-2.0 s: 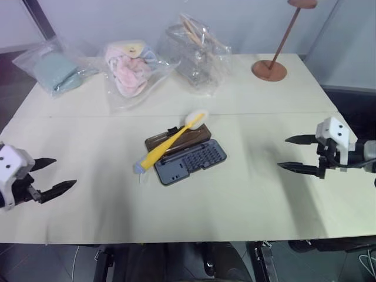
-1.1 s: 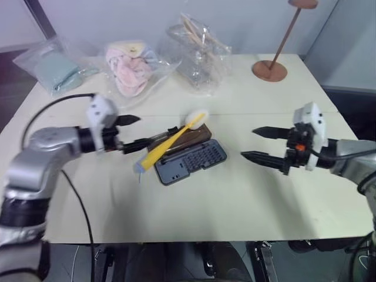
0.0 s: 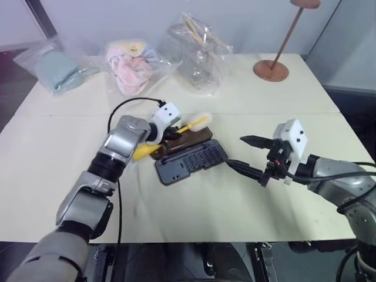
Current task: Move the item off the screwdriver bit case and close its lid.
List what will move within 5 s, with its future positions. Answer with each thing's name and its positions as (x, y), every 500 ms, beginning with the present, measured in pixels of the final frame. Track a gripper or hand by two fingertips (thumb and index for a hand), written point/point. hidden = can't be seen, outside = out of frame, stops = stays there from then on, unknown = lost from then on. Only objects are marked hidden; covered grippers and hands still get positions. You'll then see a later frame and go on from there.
yellow long-handled sponge brush: (167, 138) (73, 150) (69, 150) stops
dark screwdriver bit case: (185, 153) (185, 153) (185, 153) (186, 153) (187, 152) (177, 173) (170, 183) stops
clear bag of pink and pastel cloths: (133, 71) (126, 72) stops
left gripper: (178, 131)/(182, 136) (82, 137)/(86, 140) (72, 132)/(87, 136) (118, 97)/(135, 109) (161, 136)/(165, 139) (161, 145)/(164, 148) (162, 152)/(164, 155) (148, 140)/(152, 151) (132, 184)/(131, 193) (143, 198)/(143, 201) (147, 195)/(148, 198)
right gripper: (240, 138)/(224, 160) (232, 143)/(224, 173) (226, 142)/(220, 172) (236, 143)/(227, 171) (241, 146)/(229, 173) (241, 147)/(230, 177) (239, 147)/(229, 179) (226, 142)/(219, 172) (201, 133)/(197, 159) (190, 145)/(188, 162) (189, 151)/(187, 158)

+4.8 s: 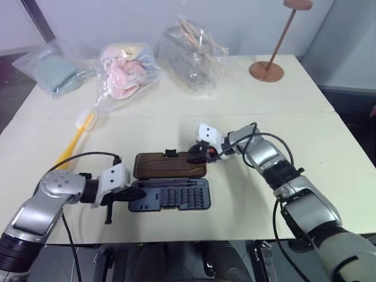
left gripper: (146, 193)/(146, 196) (150, 199)/(150, 202) (151, 200)/(151, 203) (144, 176)/(144, 179) (141, 184)/(141, 187) (143, 201)/(143, 204) (145, 202)/(145, 204) (145, 201)/(145, 204) (145, 197)/(145, 200) stops
right gripper: (189, 151)/(186, 160) (189, 151)/(189, 155) (191, 147)/(190, 151) (190, 144)/(189, 148) (189, 147)/(187, 151) (186, 148)/(185, 155) (184, 147)/(184, 156) (184, 149)/(183, 153) (186, 151)/(185, 154) (186, 152)/(185, 155) (187, 146)/(187, 149)
human hand: (374, 114)/(371, 116) (360, 109)/(356, 112) (359, 114)/(355, 117) (360, 116)/(356, 120) (362, 118)/(358, 121) stops

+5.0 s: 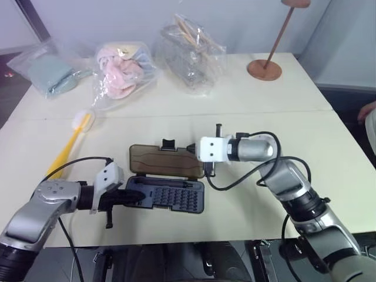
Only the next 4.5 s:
dark screwdriver bit case: (166, 179) (168, 182) (169, 182) (170, 184) (173, 180) (176, 189) (178, 193) stops
left gripper: (146, 194)/(145, 197) (141, 156)/(141, 159) (131, 141)/(131, 144) (147, 148)/(145, 152) (153, 150)/(153, 154) (156, 174)/(156, 178) (164, 147)/(164, 150) (179, 171)/(177, 173) (178, 176)/(175, 178) (164, 157)/(165, 173)
right gripper: (187, 146)/(187, 149) (190, 150)/(190, 153) (190, 150)/(190, 152) (190, 151)/(190, 153) (196, 132)/(192, 160) (216, 150)/(214, 186) (198, 207)/(196, 216) (181, 209)/(180, 213) (174, 211)/(173, 214) (209, 200)/(202, 223)

